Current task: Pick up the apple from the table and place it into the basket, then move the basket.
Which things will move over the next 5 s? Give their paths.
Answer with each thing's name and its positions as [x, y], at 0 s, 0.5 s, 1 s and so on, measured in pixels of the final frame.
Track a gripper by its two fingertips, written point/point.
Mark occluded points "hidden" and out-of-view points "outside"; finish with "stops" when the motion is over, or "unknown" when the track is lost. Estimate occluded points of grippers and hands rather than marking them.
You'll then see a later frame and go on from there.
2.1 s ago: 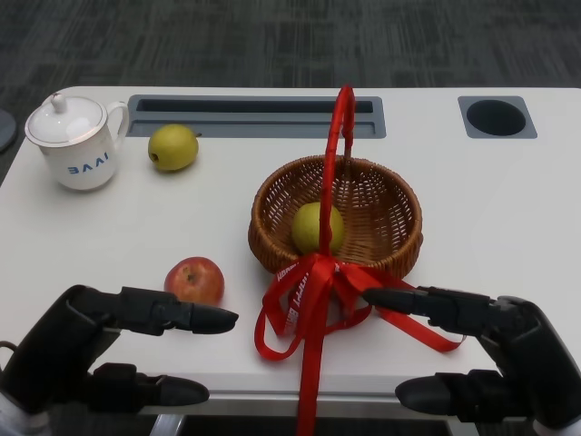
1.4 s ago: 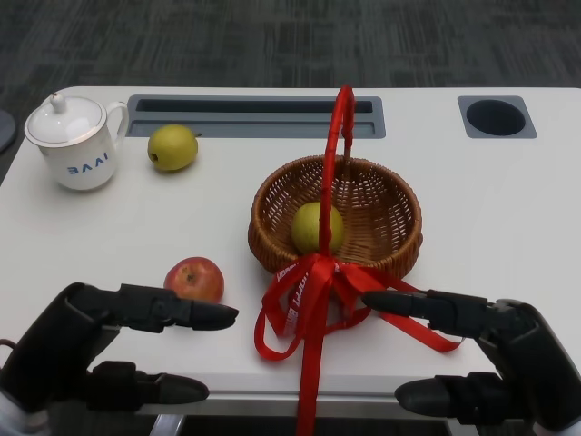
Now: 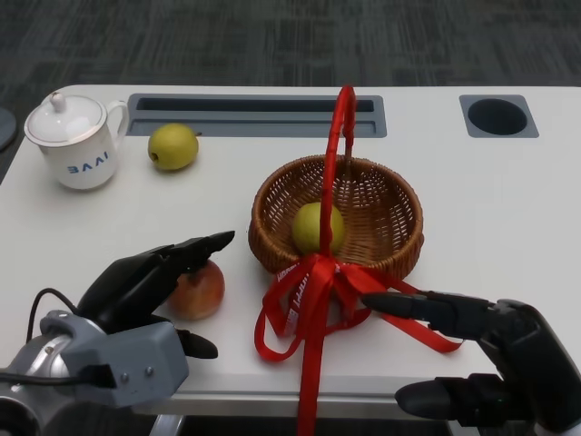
red apple: [194, 287] [190, 291] [188, 290] [187, 280] [186, 251] [211, 211] [258, 174] [292, 165] [302, 164] [299, 197] [318, 241]
yellow-green pear: [318, 228] [318, 228] [318, 228] [318, 228] [318, 228] [318, 228] [318, 228] [318, 225] [318, 222] [317, 211] [362, 215]
left gripper: [217, 352]/[234, 233] [221, 345]/[231, 232] [218, 336]/[229, 236] [216, 322]/[229, 231] [216, 295]/[230, 204] [244, 261]/[262, 165] [292, 230]/[317, 129] [324, 217]/[352, 124] [332, 218]/[360, 117] [320, 243]/[338, 93] [310, 258]/[327, 96]
right gripper: [396, 397]/[361, 299] [397, 398]/[363, 299] [397, 404]/[363, 304] [397, 408]/[362, 308] [394, 409]/[360, 309] [391, 409]/[356, 310] [386, 411]/[352, 312] [385, 411]/[351, 312] [386, 411]/[352, 312] [388, 412]/[353, 312] [389, 415]/[354, 315]

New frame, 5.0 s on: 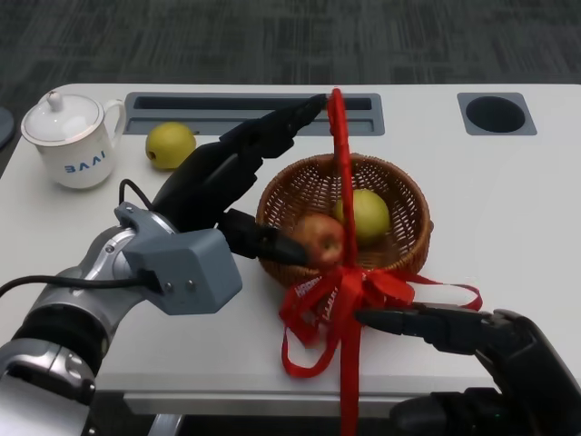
red apple: [318, 241] [320, 251] [320, 251] [320, 251] [320, 251] [321, 251] [326, 251] [335, 251] [347, 243] [367, 223] [386, 203]
wicker basket with red ribbon: [344, 218] [347, 220] [347, 220] [347, 220] [347, 219] [347, 218] [349, 219] [352, 219] [363, 213] [385, 195] [408, 178]
yellow-green pear: [362, 215] [355, 222] [355, 222] [355, 222] [355, 221] [355, 220] [357, 219] [362, 217] [374, 210] [399, 196] [424, 182]
left gripper: [310, 258]/[327, 96] [299, 275]/[320, 93] [263, 284]/[284, 125] [228, 293]/[248, 158] [213, 299]/[233, 179] [212, 303]/[233, 193] [214, 308]/[235, 202] [217, 312]/[239, 207] [219, 316]/[239, 211] [217, 317]/[236, 213] [215, 319]/[233, 215]
right gripper: [389, 415]/[354, 315] [416, 406]/[379, 299] [431, 365]/[389, 262] [446, 324]/[398, 225] [450, 302]/[396, 216] [446, 293]/[385, 224] [442, 296]/[383, 236] [436, 306]/[385, 250] [435, 300]/[392, 249] [439, 270]/[406, 223] [444, 241]/[420, 197]

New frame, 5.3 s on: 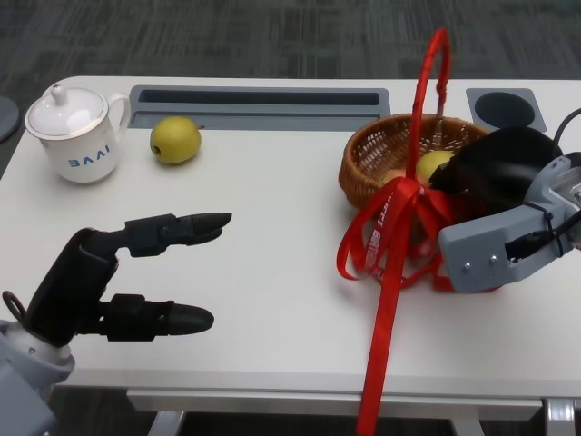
red apple: [398, 192] hidden hidden hidden hidden [465, 169] [476, 162] [481, 162] stops
wicker basket with red ribbon: [421, 167] [464, 155] [507, 143] [510, 150] [503, 162] [496, 169] [491, 168] stops
yellow-green pear: [438, 173] hidden hidden hidden hidden [494, 204] [480, 202] [476, 203] [479, 205] stops
left gripper: [213, 320]/[231, 216] [208, 343]/[229, 238] [203, 367]/[226, 261] [208, 375]/[232, 269] [216, 380]/[241, 274] [222, 377]/[249, 271] [226, 361]/[253, 257] [227, 346]/[253, 243] [229, 338]/[254, 234] [227, 333]/[251, 230] [221, 329]/[245, 227]
right gripper: [447, 223]/[428, 182] [480, 195]/[462, 154] [513, 166]/[496, 126] [495, 169]/[490, 110] [465, 180]/[473, 96] [449, 183]/[461, 87] [454, 176]/[455, 83] [451, 194]/[438, 100] [438, 237]/[407, 135] [410, 277]/[372, 167] [375, 312]/[341, 194]

